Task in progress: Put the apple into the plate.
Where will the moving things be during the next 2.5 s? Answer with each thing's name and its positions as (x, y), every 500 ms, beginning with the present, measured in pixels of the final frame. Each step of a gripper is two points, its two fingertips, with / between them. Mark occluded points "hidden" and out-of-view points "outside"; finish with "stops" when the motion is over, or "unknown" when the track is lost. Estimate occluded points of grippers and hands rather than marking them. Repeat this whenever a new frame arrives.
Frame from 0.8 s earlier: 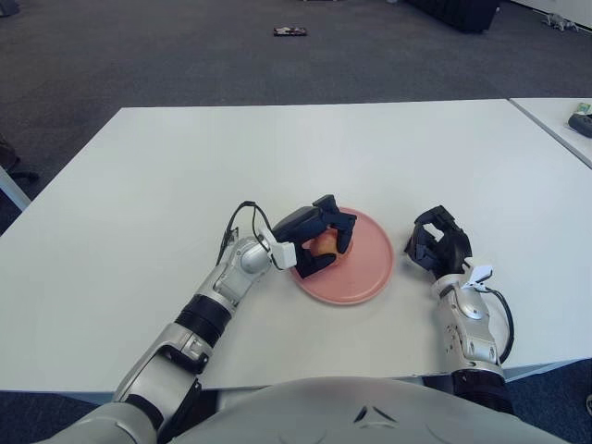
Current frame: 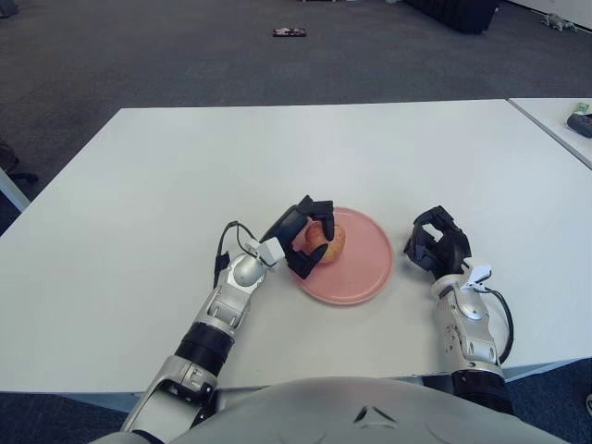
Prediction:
red apple: (325, 241) (314, 233) (316, 226) (331, 225) (352, 230) (368, 235)
left gripper: (326, 246)/(330, 239) (296, 228)/(297, 220) (275, 217)/(278, 212) (253, 216)/(255, 212) (248, 218)/(247, 213) (244, 220)/(240, 214)

